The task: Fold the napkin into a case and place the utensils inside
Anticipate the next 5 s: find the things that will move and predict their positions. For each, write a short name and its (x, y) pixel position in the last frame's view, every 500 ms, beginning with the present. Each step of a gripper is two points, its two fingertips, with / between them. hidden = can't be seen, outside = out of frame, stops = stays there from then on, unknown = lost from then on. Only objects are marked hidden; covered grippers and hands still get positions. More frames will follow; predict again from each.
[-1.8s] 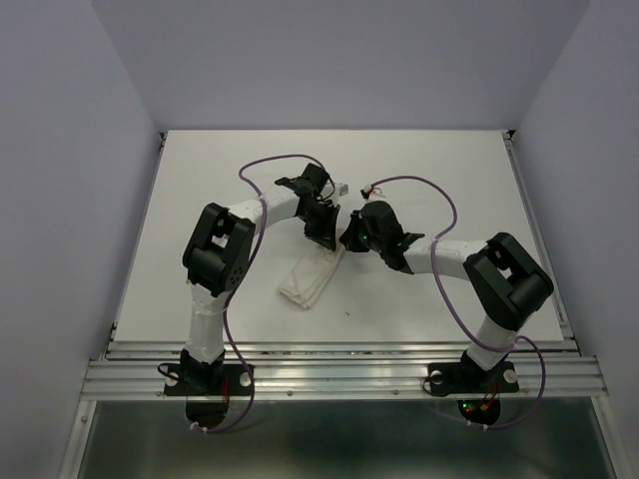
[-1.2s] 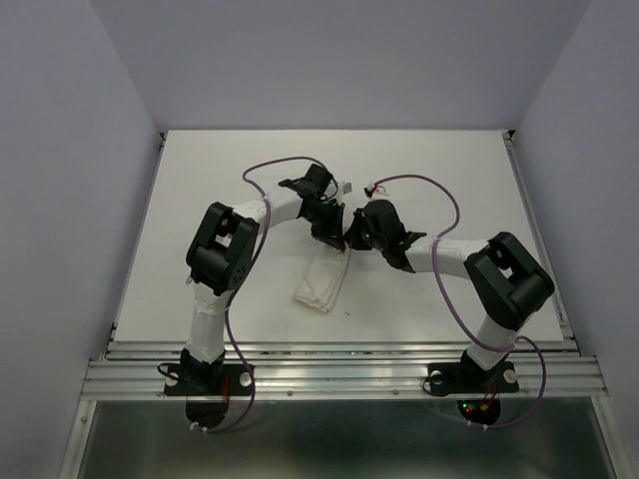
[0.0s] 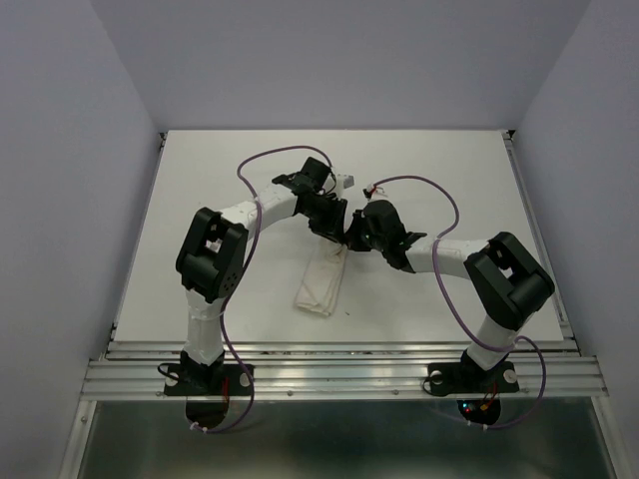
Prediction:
robot's left gripper: (340, 241)/(344, 242) (340, 241)/(340, 241) (334, 238)/(344, 240) (325, 242)/(325, 242) (332, 250)/(332, 250) (340, 248)/(340, 248) (343, 248)/(343, 248) (348, 241)/(348, 241) (346, 243)/(346, 243) (344, 242)/(344, 242) (331, 240)/(331, 240)

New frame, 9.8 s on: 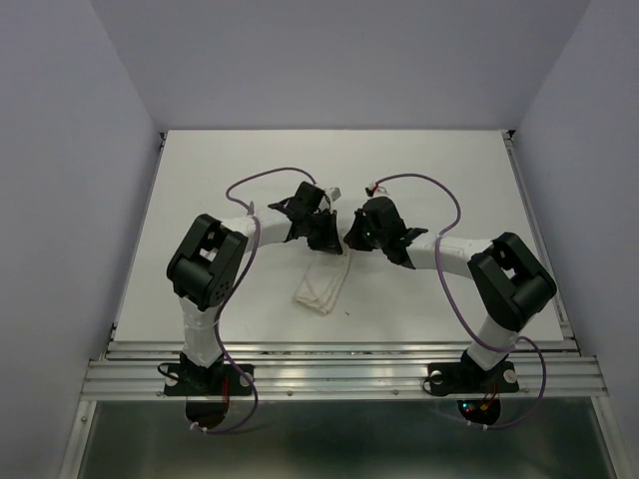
robot's left gripper: (342, 252)/(342, 252) (348, 250)/(348, 250) (351, 244)/(351, 244) (347, 246)/(347, 246) (337, 244)/(337, 244) (341, 246)/(341, 246) (348, 245)/(348, 245) (349, 246)/(349, 246) (350, 239)/(350, 239) (348, 233)/(348, 233) (352, 228)/(352, 228)
robot's right gripper: (344, 239)/(344, 239) (344, 238)/(344, 238) (346, 238)/(346, 238) (346, 238)/(346, 238) (346, 238)/(346, 238) (345, 239)/(345, 239) (347, 239)/(347, 239) (353, 235)/(356, 235) (358, 225)/(360, 225) (354, 232)/(357, 232) (355, 234)/(355, 234)

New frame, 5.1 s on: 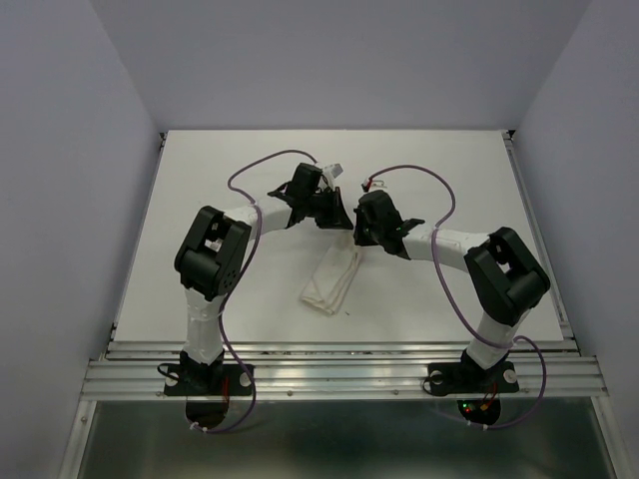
robot's left gripper: (353, 227)/(353, 227) (352, 234)/(352, 234) (352, 234)/(352, 234) (352, 234)/(352, 234) (355, 235)/(355, 235) (354, 236)/(354, 236) (351, 234)/(351, 234) (349, 235)/(349, 235) (357, 243)/(357, 243) (362, 241)/(362, 241) (358, 237)/(358, 237)

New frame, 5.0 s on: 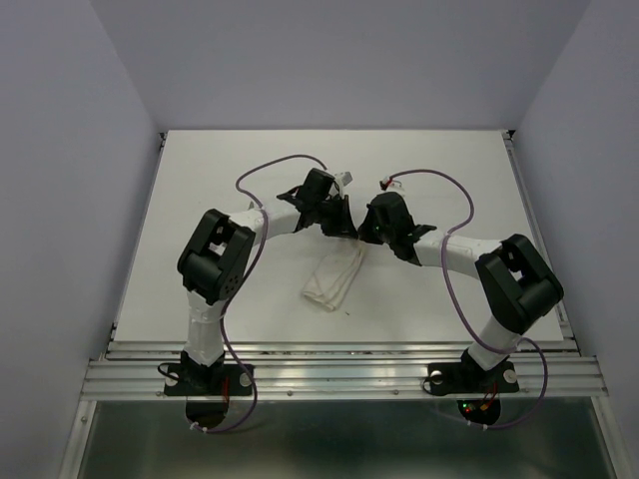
robot's left gripper: (358, 237)/(358, 237) (355, 244)/(355, 244) (359, 252)/(359, 252) (362, 250)/(362, 250) (358, 248)/(358, 248) (345, 255)/(345, 255) (342, 246)/(342, 246) (343, 261)/(343, 261) (347, 269)/(347, 269) (344, 291)/(344, 291) (349, 297)/(349, 297)
robot's right gripper: (359, 229)/(359, 229) (358, 229)/(358, 229) (358, 229)/(358, 229) (357, 231)/(357, 231) (355, 232)/(355, 232) (352, 236)/(352, 236) (353, 216)/(364, 218) (359, 249)/(370, 250) (356, 258)/(363, 259) (360, 256)/(360, 256) (354, 248)/(372, 250)

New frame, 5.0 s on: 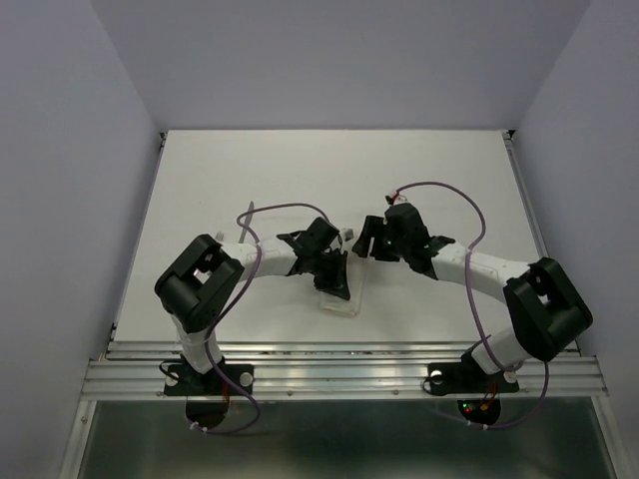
folded white napkin: (344, 273) (346, 273) (347, 272) (346, 270) (346, 271) (344, 271) (344, 273) (344, 273) (345, 272) (341, 264) (338, 259)
robot's left gripper: (349, 297)/(349, 297) (352, 295)/(352, 295) (355, 289)/(355, 289) (344, 265)/(344, 265) (335, 281)/(335, 281) (334, 298)/(334, 298) (340, 298)/(340, 298) (349, 257)/(349, 257) (348, 247)/(348, 247) (355, 243)/(355, 243) (351, 233)/(351, 233)
robot's right gripper: (354, 248)/(372, 250) (356, 277)/(372, 281) (360, 282)/(366, 284) (353, 294)/(362, 295) (349, 296)/(368, 300) (345, 289)/(353, 292) (350, 293)/(351, 293) (351, 293)/(352, 293) (351, 293)/(351, 293) (351, 291)/(352, 291) (337, 276)/(339, 276)

